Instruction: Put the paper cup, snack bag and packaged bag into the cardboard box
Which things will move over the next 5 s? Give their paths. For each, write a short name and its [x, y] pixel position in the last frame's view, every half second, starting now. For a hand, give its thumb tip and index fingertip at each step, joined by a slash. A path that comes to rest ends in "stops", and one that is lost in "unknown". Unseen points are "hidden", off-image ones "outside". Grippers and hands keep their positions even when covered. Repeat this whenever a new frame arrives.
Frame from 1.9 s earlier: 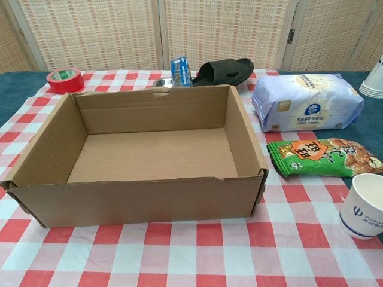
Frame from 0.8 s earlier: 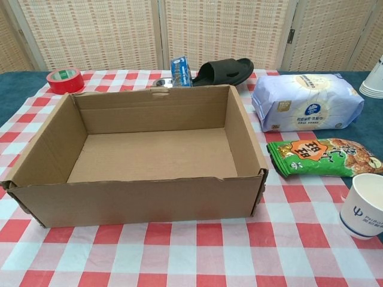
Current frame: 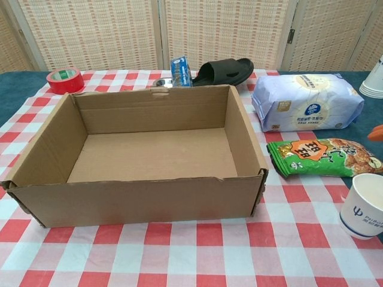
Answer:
white paper cup: [366, 206] [366, 206] [364, 203] [365, 203] [366, 172] [312, 83] [198, 78] [140, 137] [114, 174] [109, 180] [109, 180]
right robot hand: [382, 200]/[369, 138] [382, 219]/[345, 158] [381, 226]/[338, 171] [377, 227]/[346, 184] [378, 196]/[354, 155] [314, 110]/[292, 69] [200, 102]/[183, 57] [174, 111]/[143, 45] [270, 111]/[228, 42] [359, 138]/[322, 79] [369, 166]/[337, 115]

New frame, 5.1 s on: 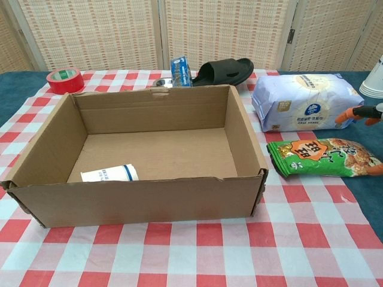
white paper cup: [109, 180] [109, 180] [109, 180] [109, 180] [109, 180] [109, 180] [109, 180] [93, 186] stops
green snack bag: [325, 158] [325, 158] [328, 158] [336, 151] [322, 114] [257, 25] [164, 94] [162, 163] stops
right robot hand: [367, 171]/[336, 122] [349, 173]/[321, 126] [334, 176]/[312, 138] [330, 167]/[319, 137] [311, 124]/[305, 98] [241, 38]/[230, 3] [167, 101]/[159, 67] [201, 93]/[169, 27] [326, 90]/[290, 33] [348, 95]/[315, 45] [330, 106]/[301, 62]

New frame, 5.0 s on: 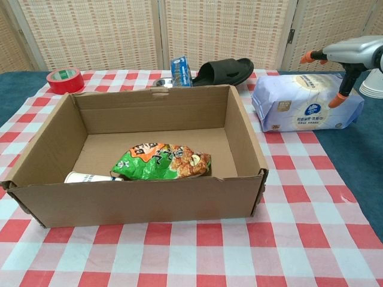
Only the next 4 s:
lavender tissue pack: [306, 103] [306, 104] [306, 99] [300, 68] [233, 34] [144, 68] [147, 114] [143, 124] [143, 124]
right robot hand: [330, 106]/[301, 62] [319, 116]/[297, 80] [313, 113]/[294, 81] [306, 83]/[289, 47] [246, 57]/[225, 6] [168, 94]/[145, 35] [175, 122]/[137, 62] [203, 101]/[159, 31] [309, 68]/[279, 0]

